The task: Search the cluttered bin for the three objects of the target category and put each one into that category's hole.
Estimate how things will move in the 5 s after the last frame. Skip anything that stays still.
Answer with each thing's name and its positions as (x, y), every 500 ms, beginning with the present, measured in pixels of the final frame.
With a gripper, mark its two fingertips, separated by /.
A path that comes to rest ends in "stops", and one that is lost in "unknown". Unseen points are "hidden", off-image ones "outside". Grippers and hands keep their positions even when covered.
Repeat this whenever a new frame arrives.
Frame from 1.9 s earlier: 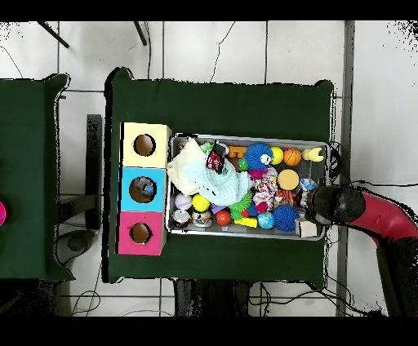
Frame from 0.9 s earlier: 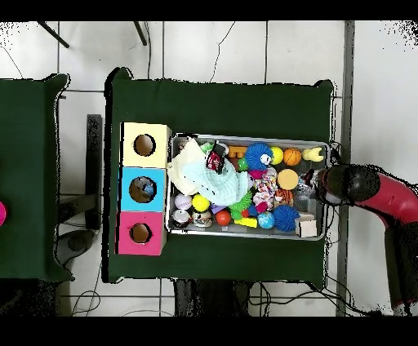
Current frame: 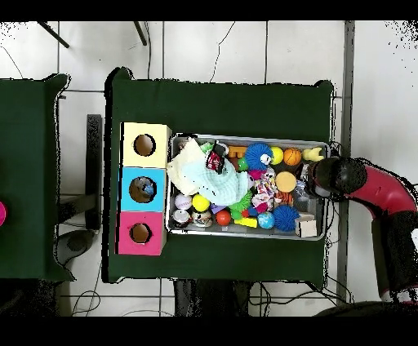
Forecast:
gripper: (299, 173)/(310, 176) (299, 173)/(310, 176) (301, 174)/(310, 177) (304, 174)/(304, 174) (297, 172)/(308, 174) (297, 172)/(309, 174) (301, 173)/(313, 175) (308, 172)/(320, 174) (301, 173)/(312, 175) (307, 175)/(318, 178) (311, 178)/(323, 181)

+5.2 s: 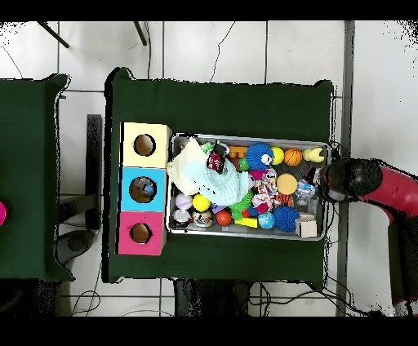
gripper: (311, 178)/(323, 181) (311, 182)/(323, 185) (307, 187)/(319, 189) (299, 185)/(311, 187) (296, 184)/(308, 186) (289, 188)/(301, 190) (288, 191)/(300, 192) (302, 193)/(313, 196) (308, 193)/(319, 196) (308, 190)/(320, 193) (308, 180)/(320, 183)

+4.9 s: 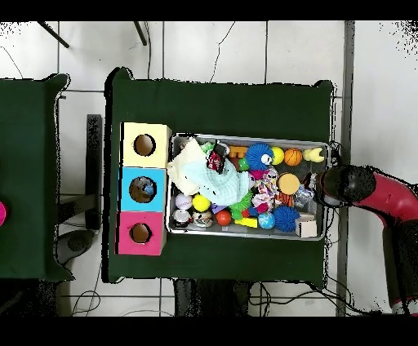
gripper: (308, 182)/(319, 185) (308, 179)/(320, 181) (309, 180)/(321, 183) (312, 180)/(324, 182) (305, 179)/(317, 181) (301, 177)/(313, 179) (303, 179)/(315, 181) (308, 183)/(320, 186) (313, 189)/(325, 193) (316, 193)/(328, 196) (311, 198)/(323, 201)

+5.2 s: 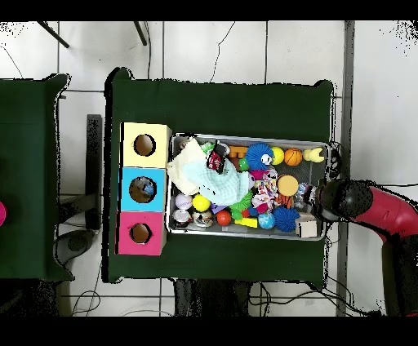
tan cylinder: (287, 185) (288, 185) (288, 184) (288, 184) (289, 182) (287, 181) (287, 180) (288, 179) stops
gripper: (310, 196)/(322, 200) (304, 192)/(316, 195) (303, 191)/(315, 195) (303, 191)/(315, 194) (303, 191)/(314, 194) (303, 189)/(315, 192) (310, 190)/(311, 190) (311, 190)/(311, 190) (305, 188)/(314, 191) (304, 187)/(315, 190) (305, 178)/(313, 184)

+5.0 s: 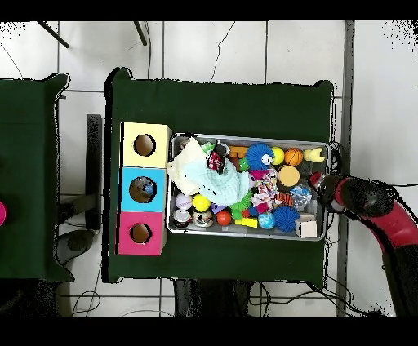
tan cylinder: (289, 176) (289, 176) (284, 177) (283, 183) (284, 188) (286, 191) (287, 188) (287, 185) stops
gripper: (305, 178)/(313, 184) (304, 172)/(310, 178) (293, 168)/(299, 173) (278, 167)/(286, 170) (275, 172)/(283, 175) (281, 175)/(289, 178) (288, 178)/(296, 181) (287, 179)/(295, 182) (288, 181)/(297, 184) (308, 194)/(319, 196) (335, 198)/(348, 200)

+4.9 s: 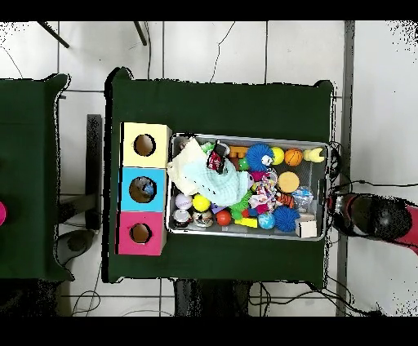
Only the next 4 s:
gripper: (330, 199)/(343, 200) (342, 197)/(355, 198) (335, 208)/(349, 209) (332, 210)/(345, 211) (325, 206)/(338, 206) (317, 201)/(330, 202) (304, 208)/(317, 210) (303, 208)/(316, 210) (295, 211)/(307, 212)

